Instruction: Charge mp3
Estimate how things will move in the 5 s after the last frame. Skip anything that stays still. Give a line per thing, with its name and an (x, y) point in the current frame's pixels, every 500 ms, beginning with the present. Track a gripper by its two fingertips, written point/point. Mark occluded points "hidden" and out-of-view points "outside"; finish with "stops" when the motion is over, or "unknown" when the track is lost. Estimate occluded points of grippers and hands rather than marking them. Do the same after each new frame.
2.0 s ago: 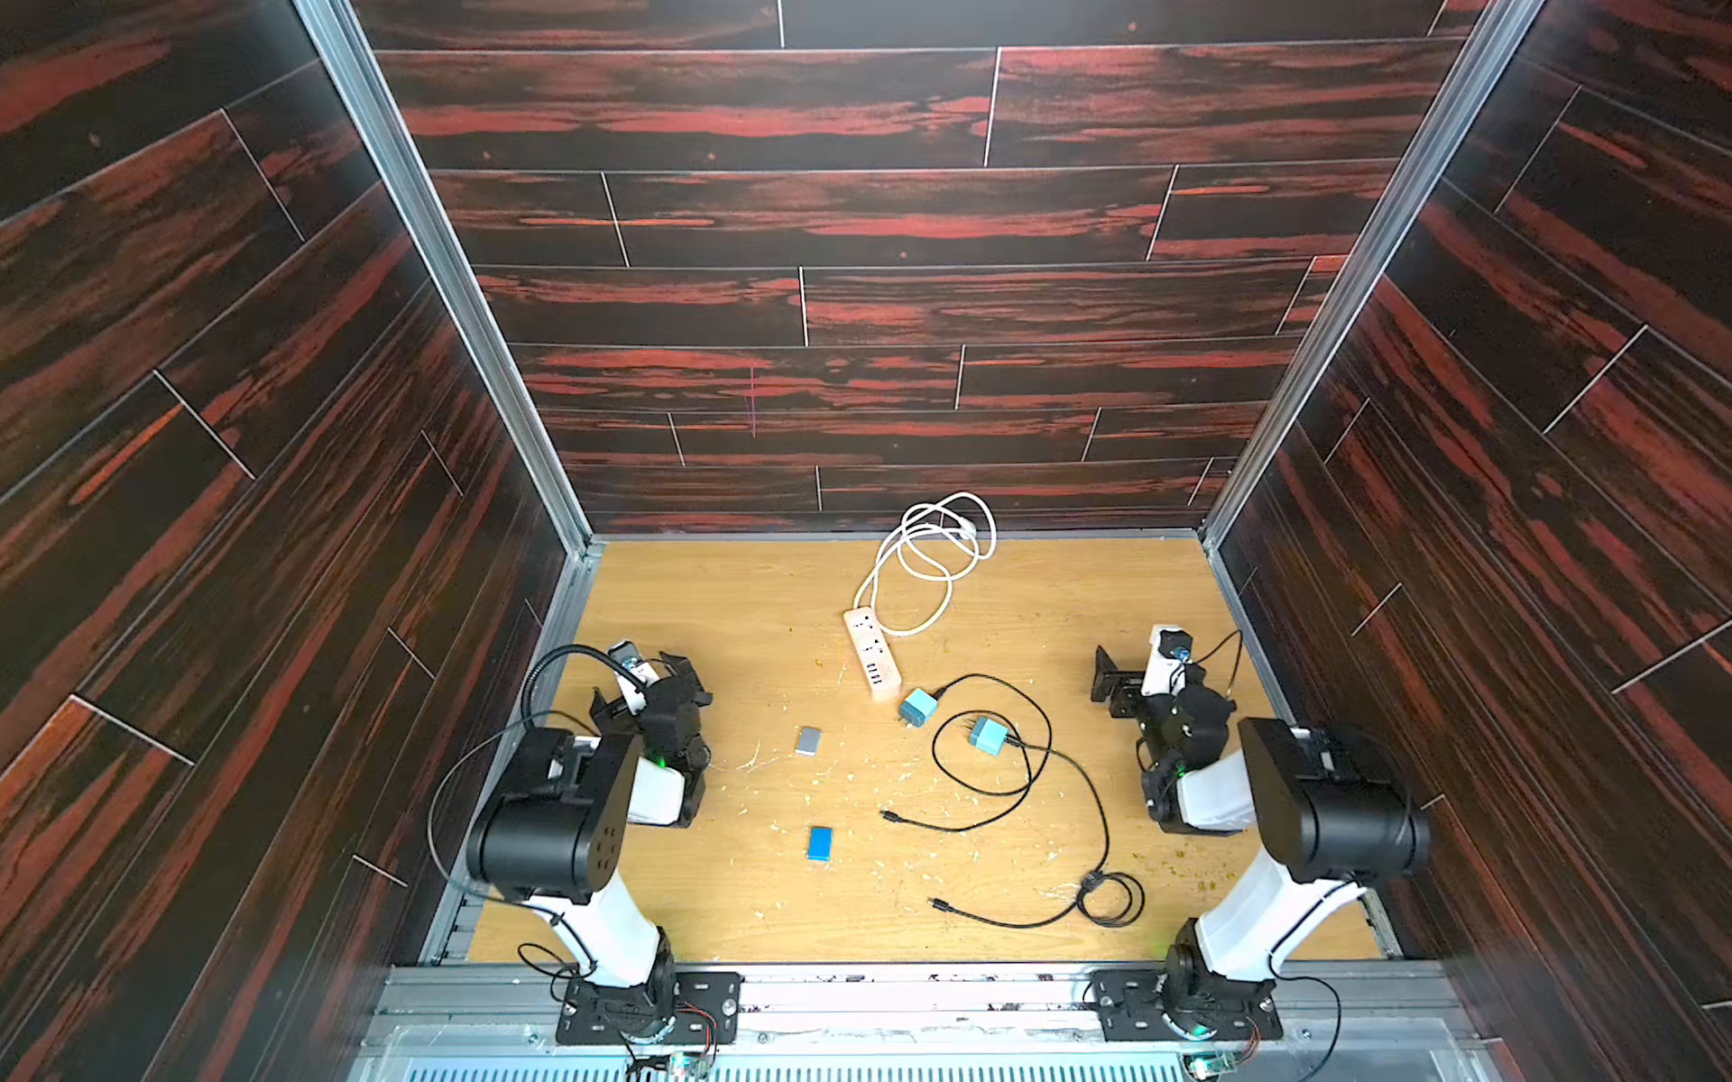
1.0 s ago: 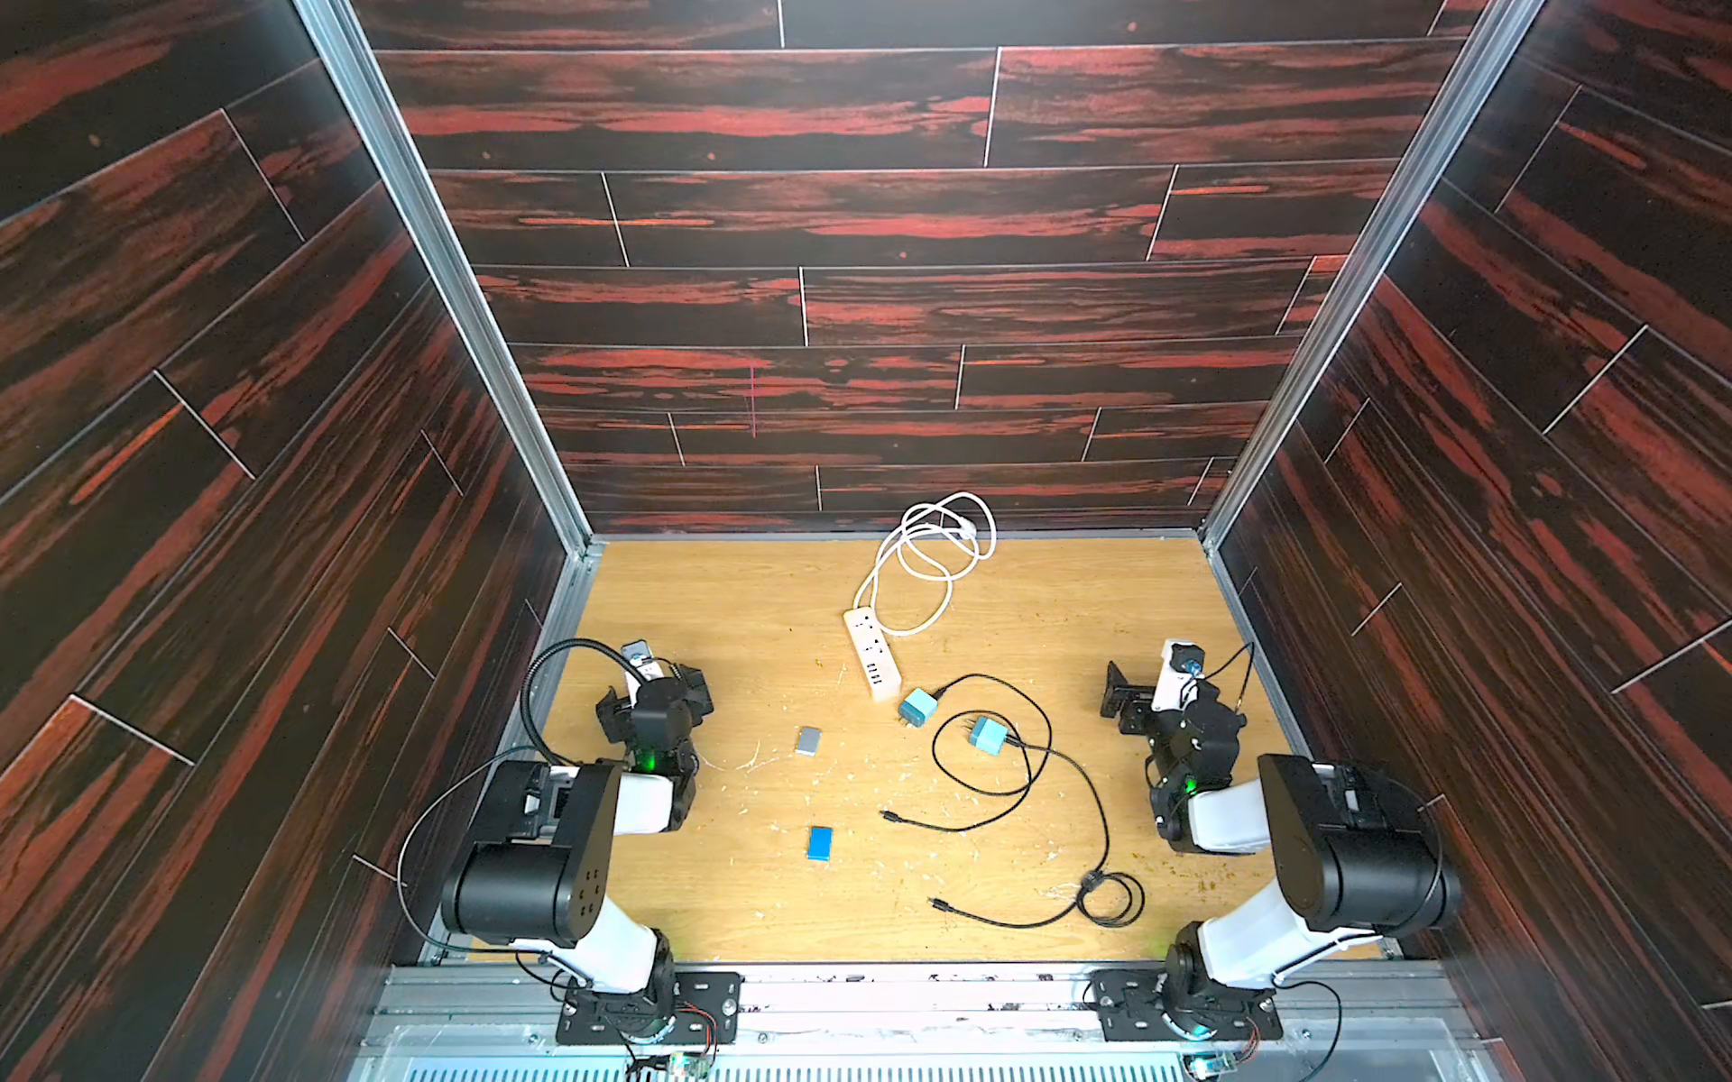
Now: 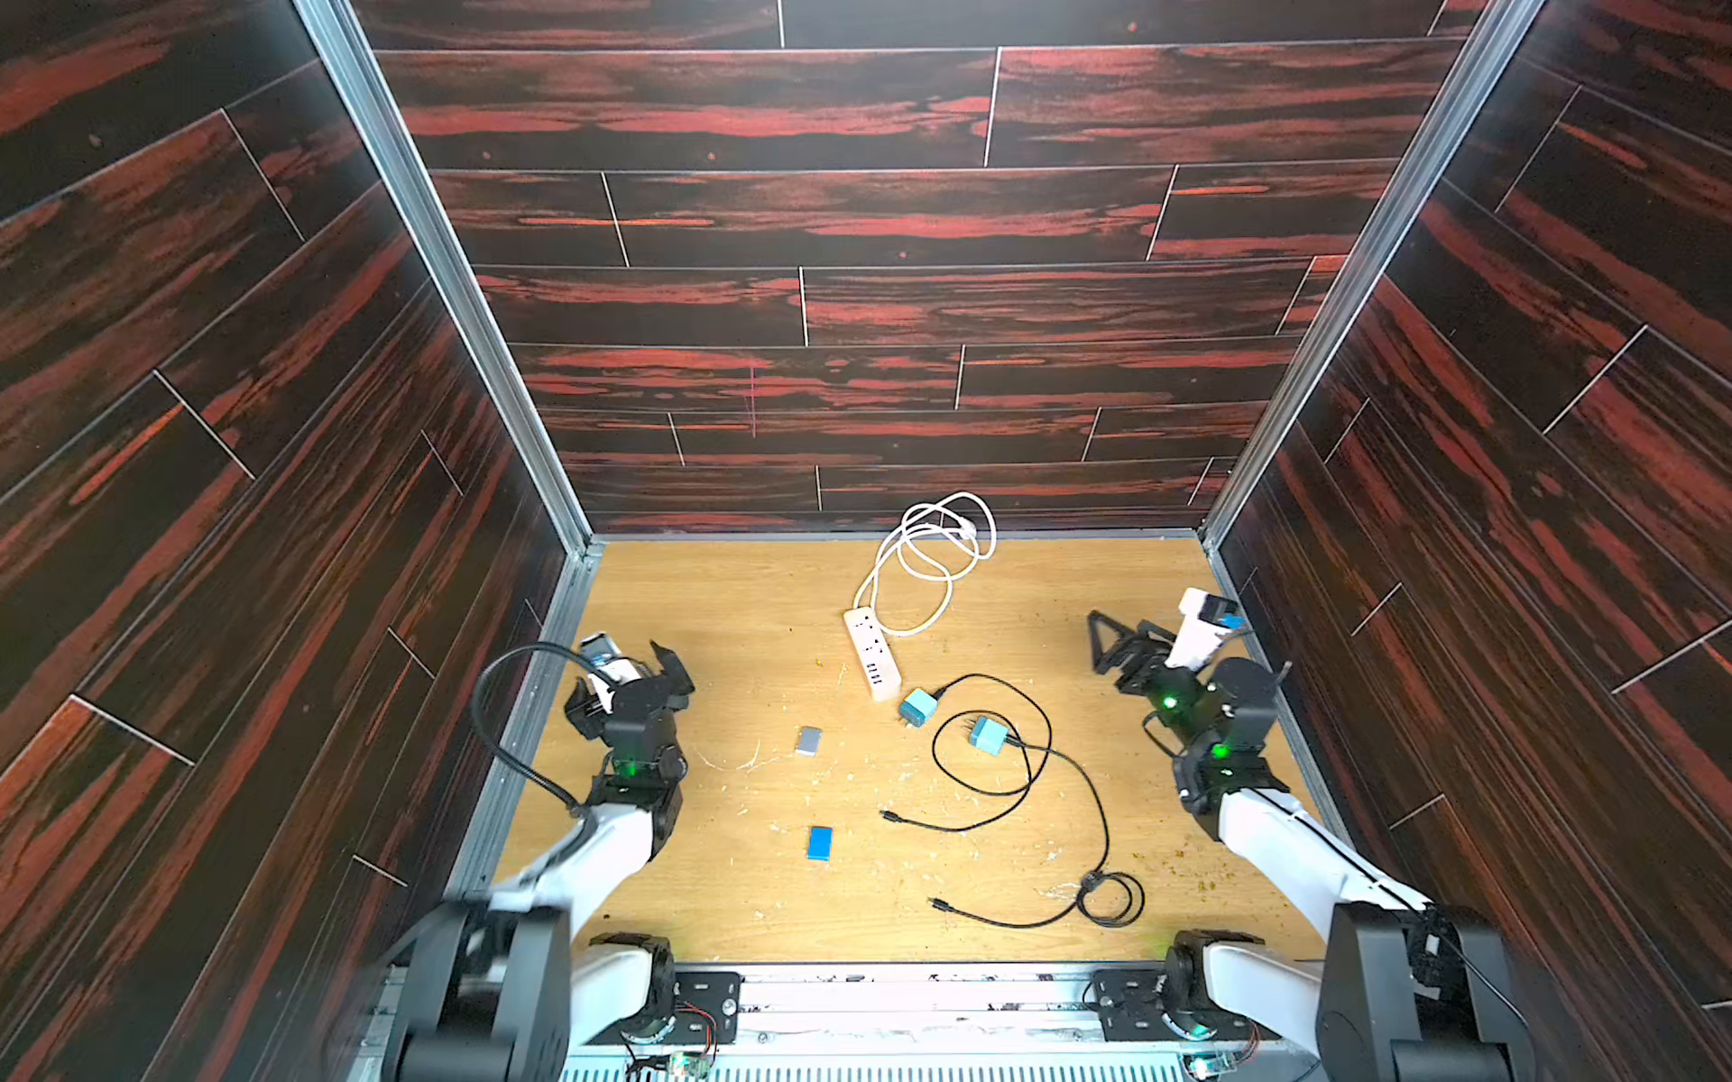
robot's left gripper: (584, 679)/(651, 645) (594, 707)/(643, 652) (625, 748)/(676, 694) (688, 815)/(734, 757) (767, 844)/(801, 784) (800, 862)/(825, 803) (810, 869)/(830, 815) (815, 865)/(835, 817) stops
robot's right gripper: (1093, 614)/(1140, 624) (1110, 620)/(1127, 641) (1068, 621)/(1126, 633) (1073, 613)/(1146, 627) (1054, 637)/(1124, 642) (1028, 654)/(1094, 651) (1016, 661)/(1080, 654) (1004, 661)/(1067, 654) (994, 667)/(1055, 657) (982, 675)/(1042, 663) (979, 678)/(1037, 665)

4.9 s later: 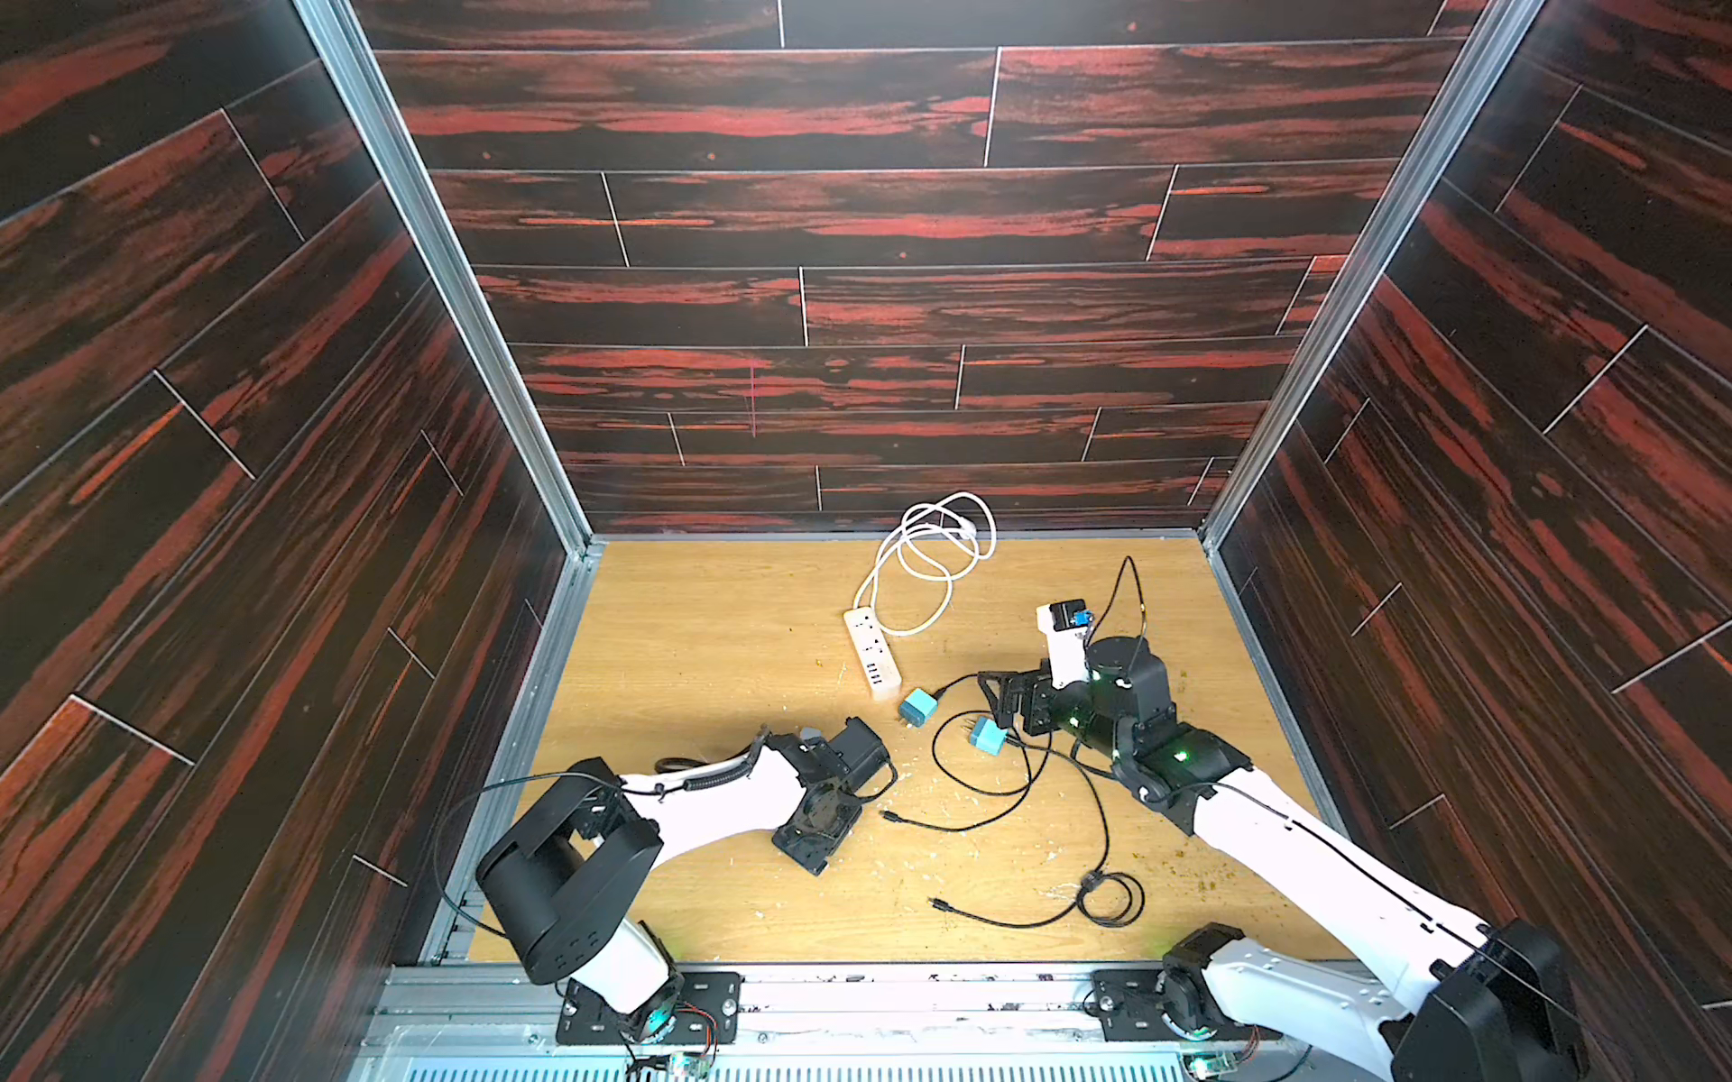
robot's right gripper: (979, 677)/(1038, 665) (975, 678)/(1033, 666) (965, 690)/(1022, 676) (943, 803)/(988, 774) (933, 910)/(960, 881) (934, 920)/(951, 902) (937, 927)/(954, 909) (933, 921)/(949, 906) (935, 916)/(947, 905) (932, 910)/(936, 907) (912, 891)/(915, 888)

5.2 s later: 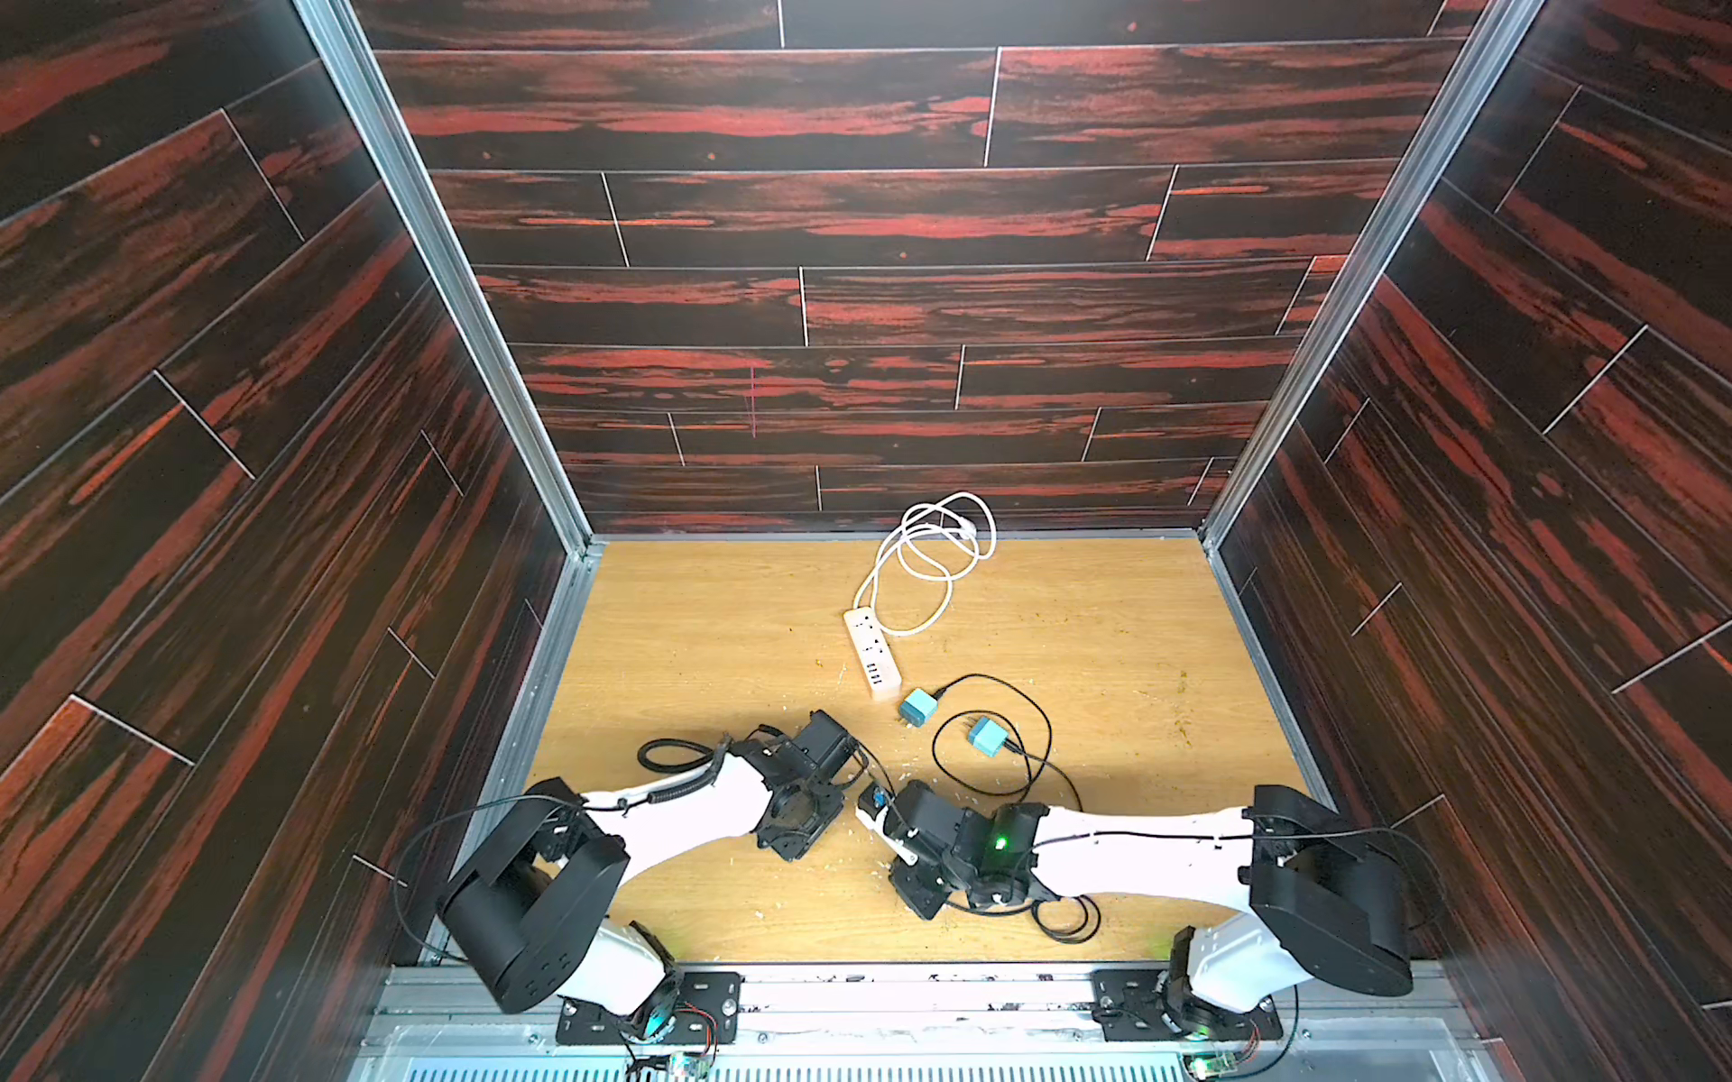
black charging cable: (1042, 879) (1015, 882) (1015, 882) (1015, 882) (1015, 882) (1015, 882) (1016, 882) (1019, 880) (1022, 877) (1015, 869) (1001, 860)
robot's left gripper: (804, 836)/(823, 813) (806, 827)/(824, 804) (802, 817)/(820, 794) (800, 819)/(818, 796) (798, 820)/(816, 797) (798, 820)/(816, 797) (798, 820)/(815, 797) (800, 814)/(817, 791) (815, 791)/(829, 768) (828, 779)/(841, 758) (835, 771)/(845, 752)
robot's right gripper: (896, 874)/(899, 870) (883, 861)/(884, 860) (876, 897)/(888, 879) (869, 895)/(880, 881) (871, 888)/(879, 878) (871, 892)/(878, 884) (871, 890)/(875, 885) (890, 887)/(893, 883) (889, 862)/(892, 858) (888, 838)/(890, 835) (886, 809)/(887, 807)

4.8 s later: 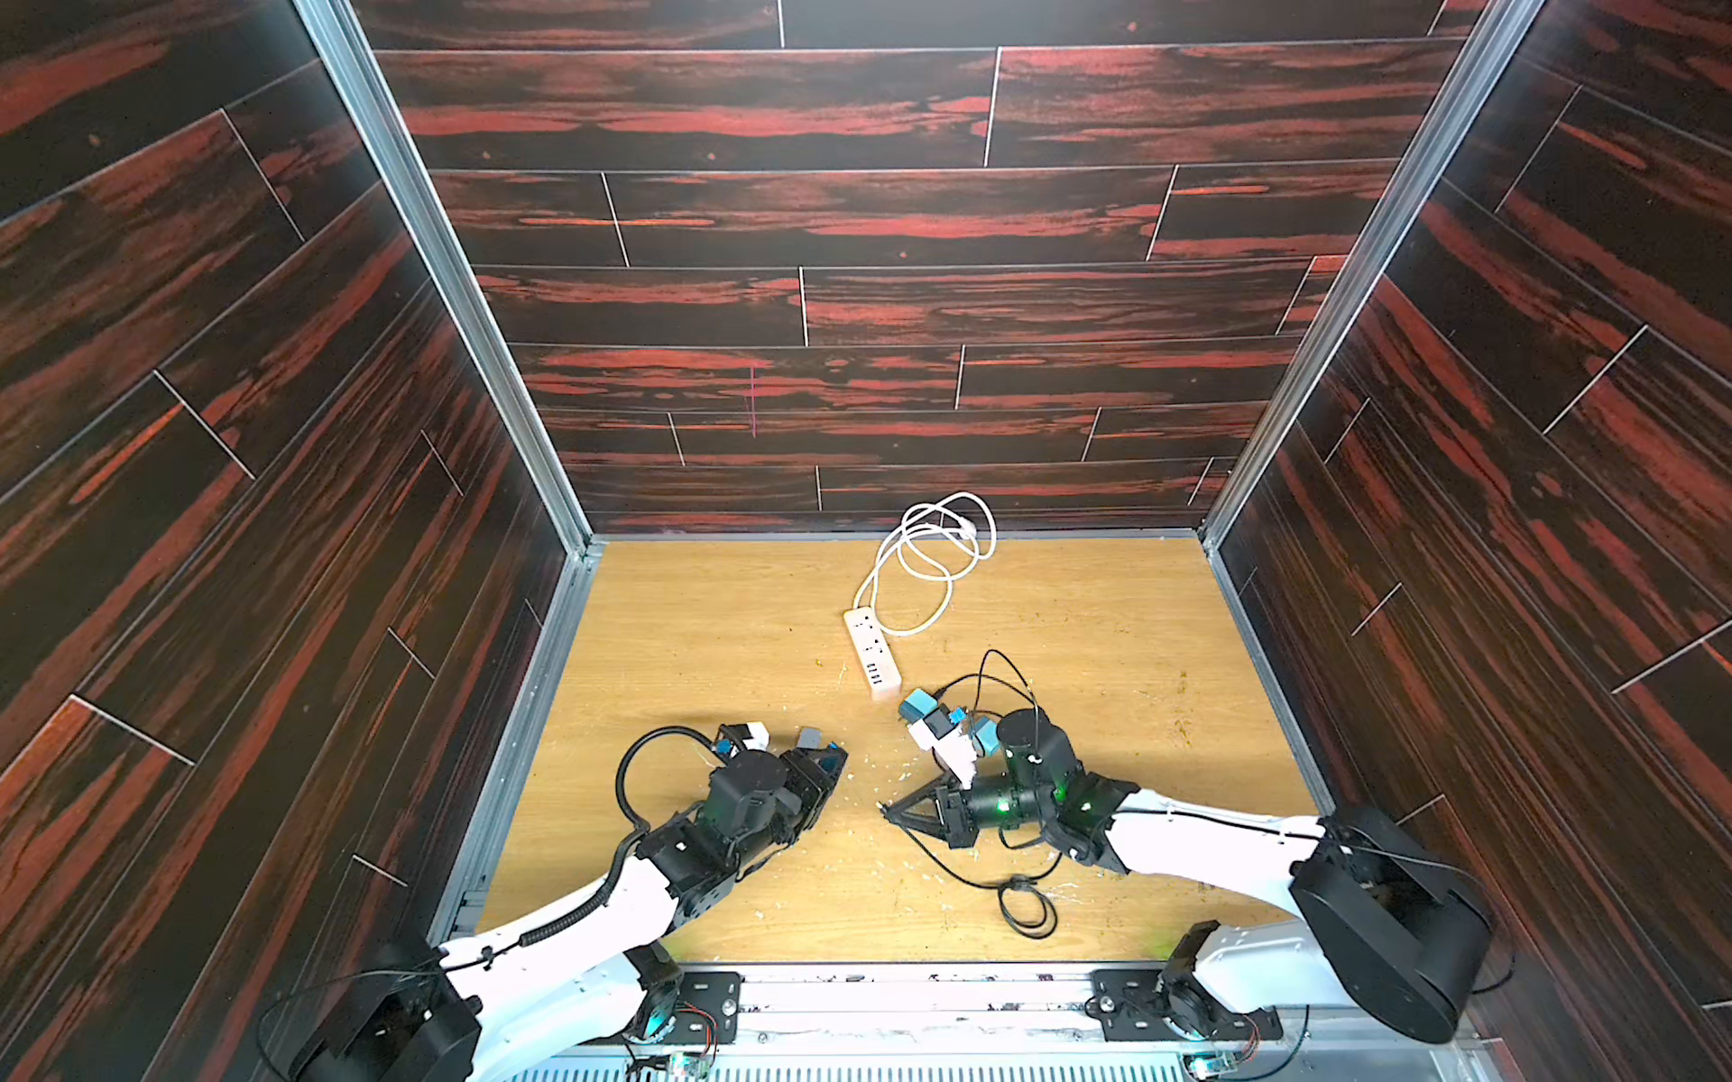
blue mp3 player: (834, 760) (839, 757) (847, 755) (855, 755) (861, 755) stops
robot's left gripper: (832, 773)/(843, 753) (840, 767)/(850, 749) (851, 764)/(860, 748) (860, 764)/(869, 750) (864, 763)/(873, 750) stops
robot's right gripper: (889, 817)/(891, 814) (880, 800)/(881, 798) (886, 788)/(886, 787) (893, 785)/(892, 785) (894, 785)/(893, 785) (897, 781)/(896, 781) stops

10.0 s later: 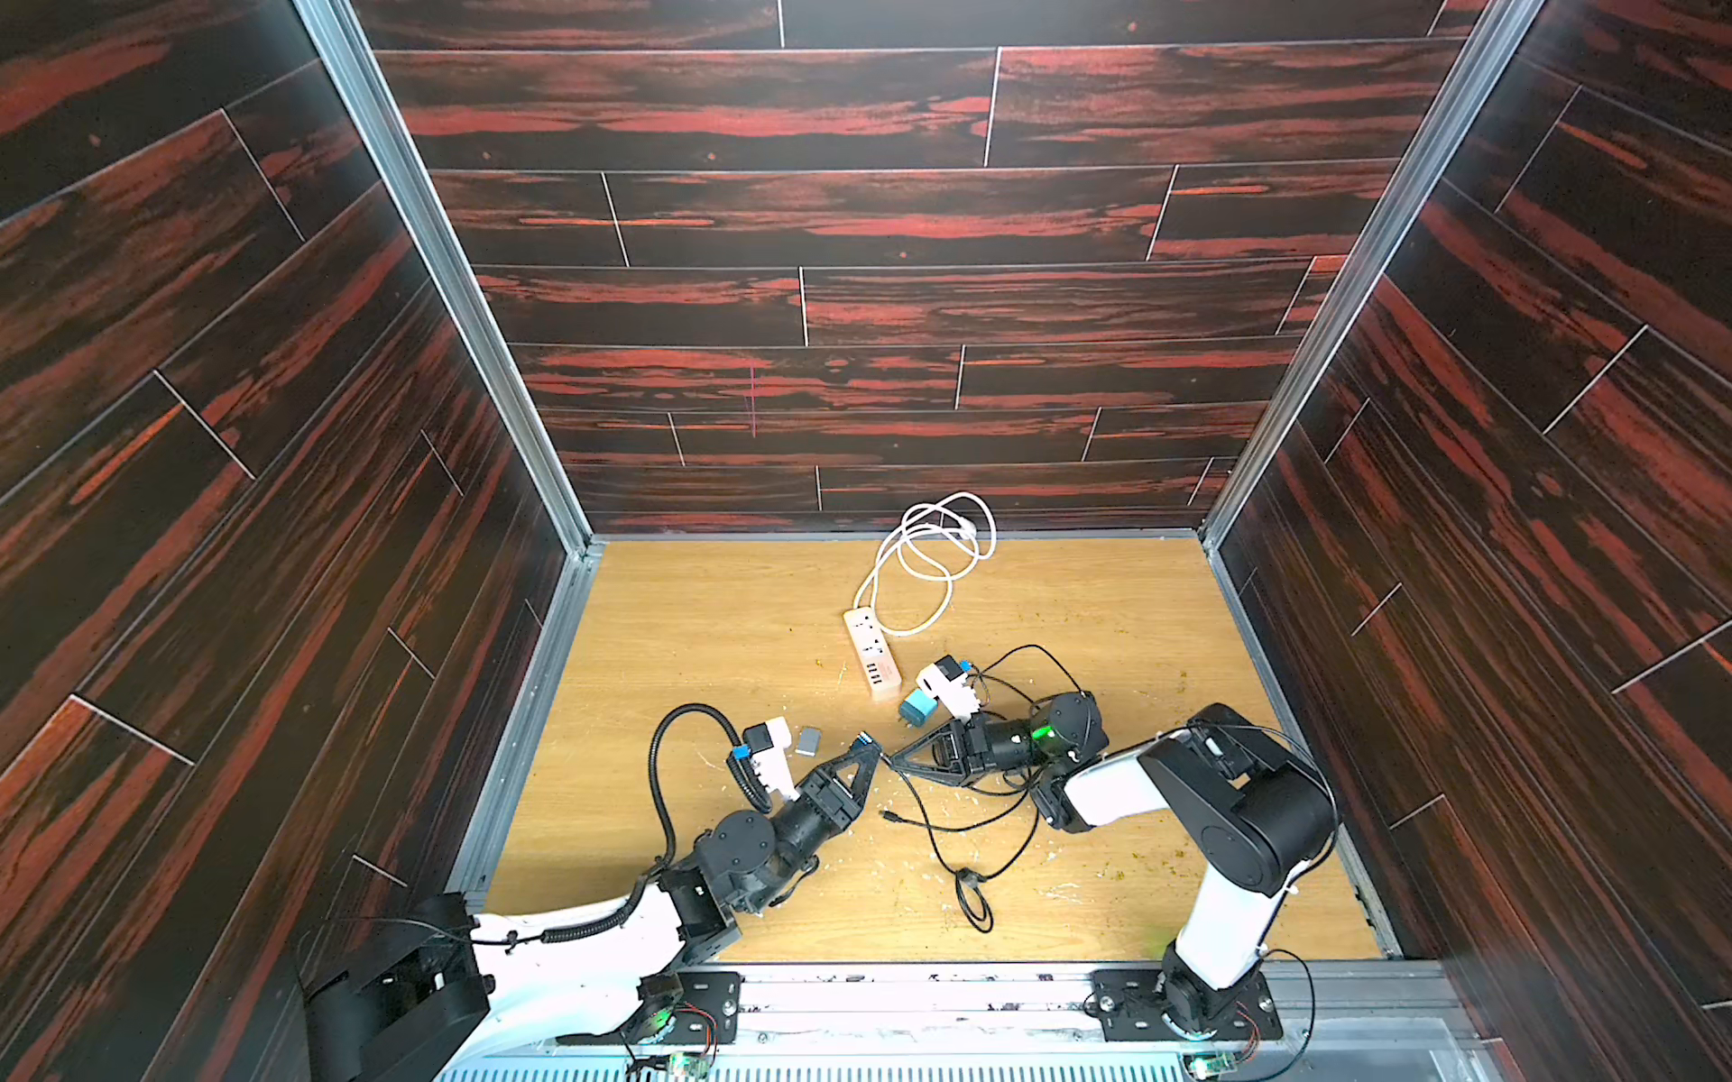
blue mp3 player: (866, 749) (866, 747) (868, 748) (869, 750) (866, 760) (834, 790) hidden hidden hidden hidden hidden
black charging cable: (974, 849) (974, 849) (974, 848) (974, 847) (980, 852) (991, 866) (1001, 871) (1002, 869) (1017, 875) stops
robot's left gripper: (869, 757)/(879, 750) (872, 755)/(882, 748) (873, 755)/(883, 749) (874, 756)/(884, 750) (869, 765)/(881, 759) (828, 800)/(845, 787) (794, 832)/(815, 812) (792, 856)/(811, 834) (788, 865)/(833, 811) (772, 855)/(821, 800) (782, 873)/(821, 825)
robot's right gripper: (894, 761)/(893, 762) (895, 759)/(894, 760) (898, 754)/(898, 756) (898, 756)/(897, 758) (899, 763)/(898, 764) (897, 785)/(897, 787) (897, 801)/(898, 802) (891, 816)/(893, 815) (894, 841)/(897, 839) (903, 843)/(906, 841) (905, 851)/(908, 848)

